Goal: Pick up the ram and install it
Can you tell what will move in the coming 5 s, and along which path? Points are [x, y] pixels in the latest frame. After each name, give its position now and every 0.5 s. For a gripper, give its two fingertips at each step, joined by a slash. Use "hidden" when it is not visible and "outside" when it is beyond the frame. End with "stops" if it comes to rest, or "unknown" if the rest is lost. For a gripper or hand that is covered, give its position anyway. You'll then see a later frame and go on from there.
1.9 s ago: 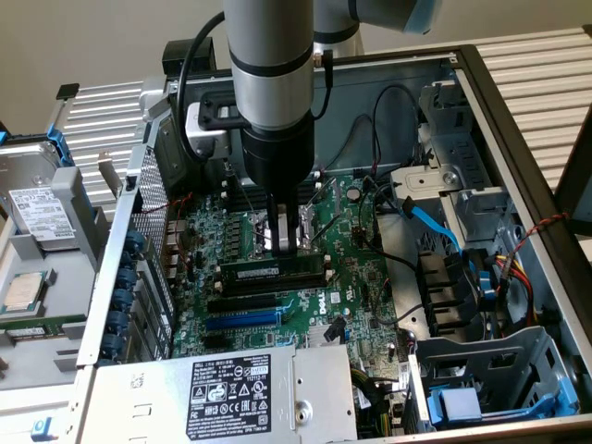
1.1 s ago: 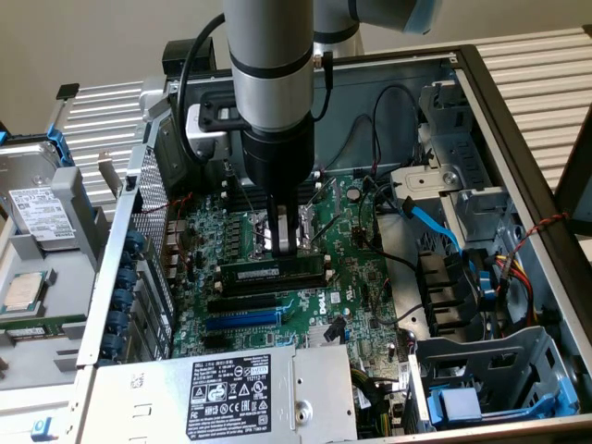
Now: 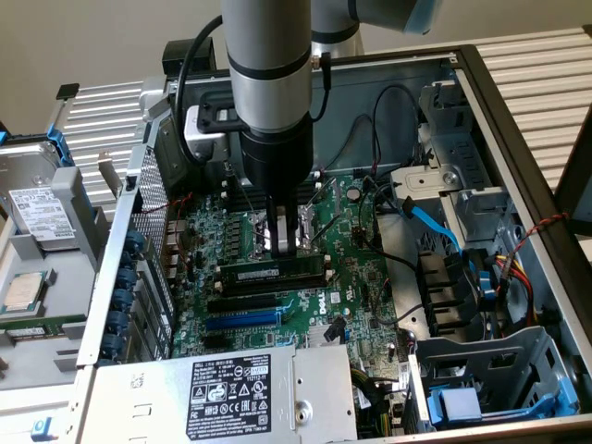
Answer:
black two-finger gripper: [285, 263]/[284, 259] [285, 263]/[284, 259] [285, 263]/[284, 259] [285, 264]/[284, 260] [285, 265]/[284, 261] [284, 266]/[283, 262] [284, 266]/[283, 263] [285, 269]/[283, 262] [286, 275]/[284, 261] stops

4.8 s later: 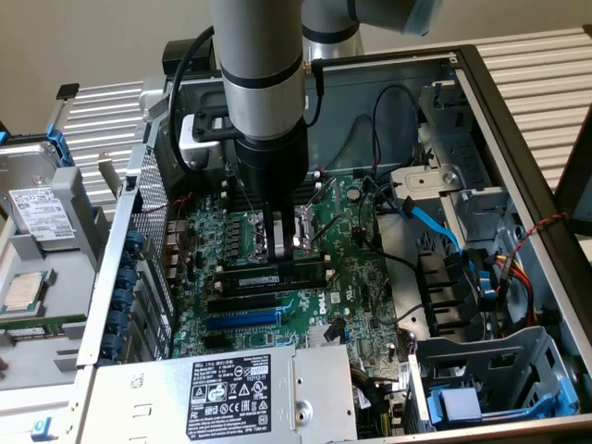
black two-finger gripper: [286, 275]/[284, 261] [286, 272]/[284, 258] [285, 270]/[283, 256] [285, 267]/[283, 253] [284, 267]/[282, 253] [283, 266]/[281, 252] [282, 265]/[280, 251] [281, 265]/[279, 251] [278, 264]/[276, 250] stops

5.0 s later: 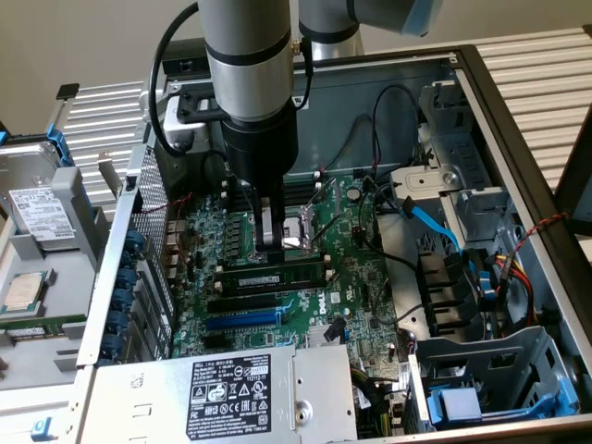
black two-finger gripper: [276, 264]/[274, 250] [274, 262]/[273, 250] [273, 260]/[271, 251] [271, 259]/[270, 252] [270, 257]/[269, 253] [270, 256]/[269, 253] [270, 260]/[269, 256] [270, 263]/[270, 259] [271, 266]/[270, 263] stops

